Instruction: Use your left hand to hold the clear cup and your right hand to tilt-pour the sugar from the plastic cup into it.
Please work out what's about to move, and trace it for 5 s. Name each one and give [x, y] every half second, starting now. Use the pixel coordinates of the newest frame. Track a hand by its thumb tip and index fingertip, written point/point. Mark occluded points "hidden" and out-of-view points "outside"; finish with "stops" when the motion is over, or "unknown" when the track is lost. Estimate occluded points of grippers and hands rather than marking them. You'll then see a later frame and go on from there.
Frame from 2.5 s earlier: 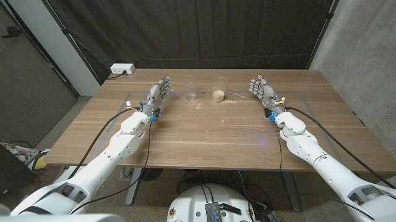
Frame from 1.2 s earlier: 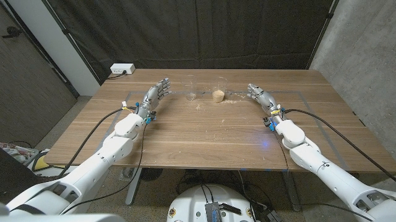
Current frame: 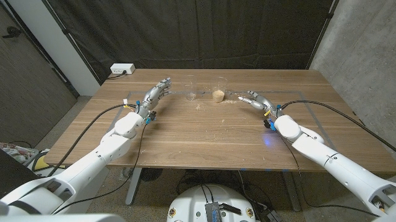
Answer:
left robot hand: [166, 81]/[170, 78] [164, 81]/[167, 78] [162, 81]/[165, 78] [161, 82]/[165, 79] [161, 82]/[164, 79] [158, 82]/[162, 79] stops
right robot hand: [239, 97]/[248, 92] [237, 97]/[249, 90] [231, 97]/[245, 88] [225, 97]/[241, 87] [222, 95]/[237, 86] [216, 92]/[232, 85] [209, 91]/[225, 85] [208, 89]/[223, 83] [209, 87]/[222, 82] [209, 89]/[221, 84] [215, 89]/[226, 85]

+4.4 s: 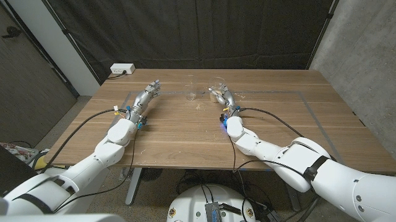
wide transparent plastic cup: [217, 89] [220, 90] [228, 90] [227, 89] [227, 80] [231, 79] [232, 80] [233, 81] [234, 82] [235, 84] [237, 85]
light brown sugar: [215, 96] [218, 98] [225, 98] [224, 96] [225, 89] [227, 88] [228, 89] [229, 90] [230, 91] [231, 92] [233, 94]
left robot hand: [155, 83]/[158, 80] [156, 83]/[160, 80] [158, 84]/[162, 82] [160, 86]/[164, 84] [162, 87]/[166, 84] [165, 89]/[166, 84] [170, 93]/[163, 84] [174, 97]/[160, 83] [176, 97]/[161, 84] [179, 95]/[165, 82] [183, 93]/[170, 80]
right robot hand: [209, 89]/[221, 84] [213, 89]/[224, 85] [221, 89]/[232, 84] [219, 88]/[230, 83] [221, 80]/[233, 75] [224, 78]/[235, 74] [226, 79]/[235, 75] [227, 80]/[236, 76] [227, 81]/[237, 77] [229, 82]/[239, 78] [231, 84]/[241, 80]

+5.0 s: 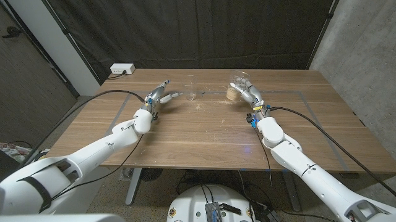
left robot hand: [183, 93]/[170, 80] [186, 92]/[176, 79] [189, 92]/[183, 80] [191, 91]/[186, 80] [191, 89]/[187, 80] [193, 88]/[189, 80] [195, 87]/[192, 81] [196, 87]/[193, 82] [196, 89]/[193, 83] [197, 90]/[194, 84] [199, 91]/[196, 83]
right robot hand: [231, 84]/[241, 80] [232, 84]/[242, 80] [232, 83]/[243, 79] [232, 83]/[243, 78] [233, 83]/[243, 78] [235, 83]/[244, 79] [237, 84]/[245, 79] stops

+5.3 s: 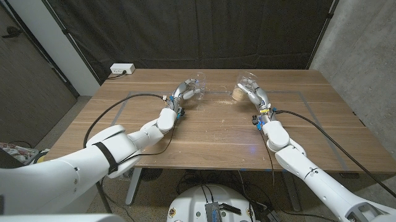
narrow clear cup: [199, 86] [201, 87] [199, 87] [197, 86] [197, 88] [199, 91] [201, 93] [203, 94] [203, 94] [201, 94] [197, 95]
wide transparent plastic cup: [243, 86] [243, 85] [242, 83] [241, 81] [245, 73] [243, 62] [233, 56] [222, 57] [214, 62] [209, 66] [207, 68]
light brown sugar: [238, 94] [238, 93] [238, 92] [239, 90] [242, 84] [242, 73] [236, 67] [228, 67] [221, 71] [217, 74] [215, 75]
left robot hand: [200, 91]/[196, 80] [201, 92]/[198, 81] [200, 93]/[198, 81] [198, 93]/[195, 81] [198, 95]/[196, 83] [200, 96]/[198, 85] [202, 98]/[200, 87] [204, 98]/[202, 87] [205, 97]/[203, 87] [202, 98]/[201, 87] [198, 99]/[196, 88]
right robot hand: [238, 84]/[245, 79] [237, 84]/[243, 78] [237, 83]/[242, 77] [236, 82]/[242, 76] [239, 75]/[244, 68] [237, 64]/[243, 55] [229, 59]/[233, 50] [220, 60]/[221, 51] [212, 64]/[212, 55] [207, 70]/[206, 60] [204, 73]/[205, 63]

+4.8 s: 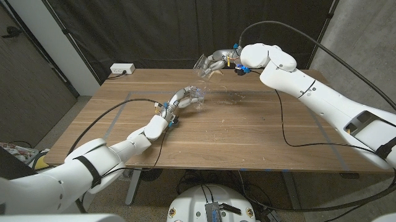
wide transparent plastic cup: [208, 67] [207, 69] [205, 72] [208, 72] [212, 73] [213, 77] [211, 81] [212, 81] [215, 80] stops
light brown sugar: [215, 75] [214, 76] [213, 77] [216, 77] [221, 77] [221, 79] stops
right robot hand: [205, 72]/[205, 62] [203, 74]/[204, 64] [202, 76]/[202, 67] [204, 79]/[204, 68] [209, 79]/[208, 69] [209, 84]/[209, 73] [207, 87]/[207, 76] [207, 88]/[206, 76] [210, 88]/[209, 76] stops

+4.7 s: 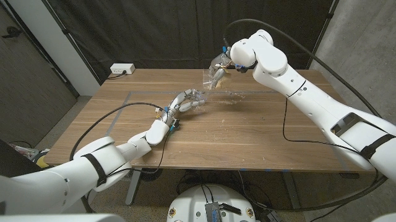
light brown sugar: [222, 82] [219, 82] [217, 83] [214, 83] [212, 84] [211, 84] [206, 88] [201, 93] [197, 96] [196, 99] [197, 100]

